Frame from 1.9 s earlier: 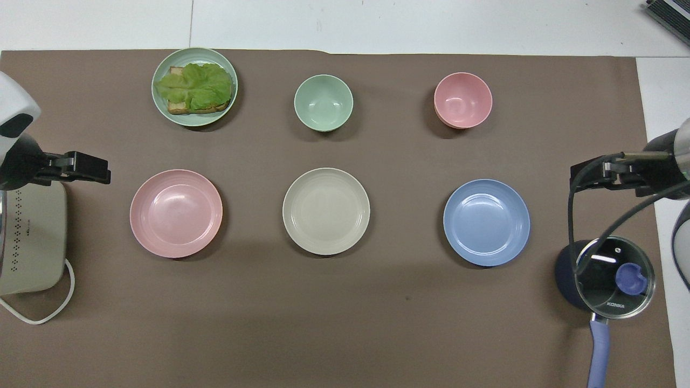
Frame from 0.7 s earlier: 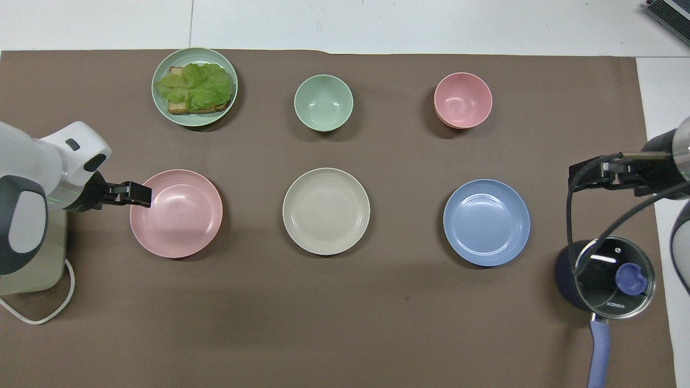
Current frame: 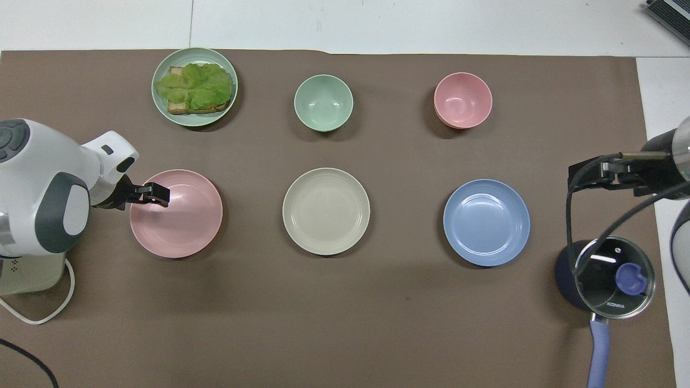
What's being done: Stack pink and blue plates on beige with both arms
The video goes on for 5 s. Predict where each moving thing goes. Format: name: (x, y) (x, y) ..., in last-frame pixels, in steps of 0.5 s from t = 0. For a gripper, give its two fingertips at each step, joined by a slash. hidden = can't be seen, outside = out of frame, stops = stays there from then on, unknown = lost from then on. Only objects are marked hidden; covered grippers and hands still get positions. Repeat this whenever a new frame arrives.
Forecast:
pink plate: (176, 213) (176, 213) (186, 212) (189, 215) (190, 220) (270, 208) (318, 206) (326, 210) stops
robot's left gripper: (164, 202)/(124, 205) (162, 211)/(123, 215) (154, 218)/(138, 220) (147, 221)/(145, 221) (139, 223)/(137, 223) (222, 216)/(220, 217) (274, 215)/(273, 216) (278, 207)/(247, 218) (190, 196)/(147, 203) (129, 186)/(78, 189) (107, 177)/(49, 180)
robot's right gripper: (635, 188)/(573, 185) (635, 188)/(573, 185) (635, 188)/(573, 184) (635, 188)/(573, 184) (636, 188)/(573, 184) (636, 188)/(573, 184) (636, 188)/(573, 184) (637, 188)/(575, 184) (653, 183)/(593, 178) (612, 190)/(563, 187) (567, 207)/(527, 204)

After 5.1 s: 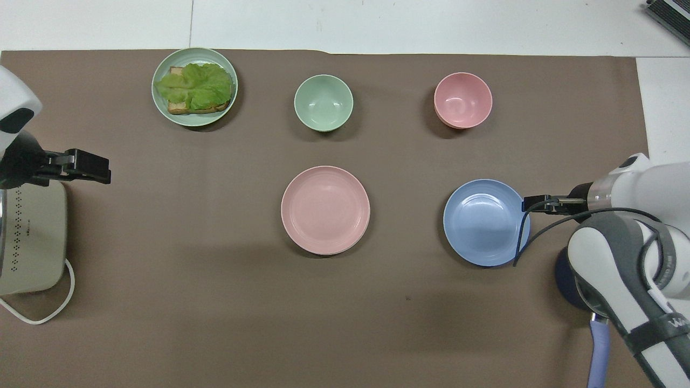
blue plate: (486, 222) (486, 222) (485, 222) (471, 216) (431, 195) (356, 193) (333, 202) (330, 206) stops
robot's left gripper: (105, 177)/(46, 180) (96, 176)/(38, 181) (90, 176)/(32, 181) (97, 177)/(39, 181) (103, 173)/(44, 176) (99, 171)/(40, 174) stops
robot's right gripper: (564, 209)/(525, 206) (543, 220)/(513, 216) (530, 224)/(510, 221) (519, 223)/(518, 222) (481, 200)/(480, 200) (407, 198)/(406, 198) (376, 209)/(375, 209) (377, 208)/(375, 208) (391, 205)/(361, 200) (486, 174)/(445, 164) (593, 181)/(543, 166)

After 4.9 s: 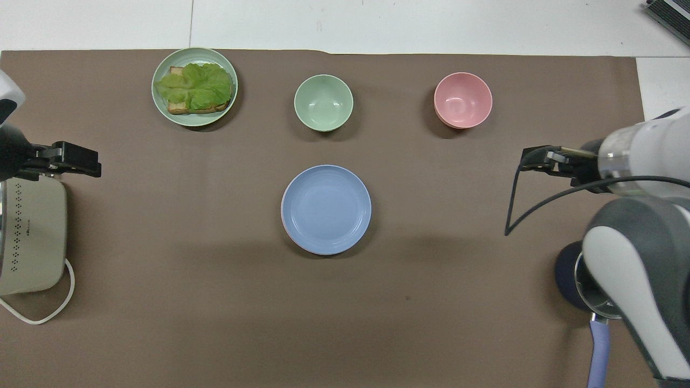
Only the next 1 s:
robot's right gripper: (575, 179)/(527, 165) (650, 184)/(589, 170) (647, 176)/(585, 165)

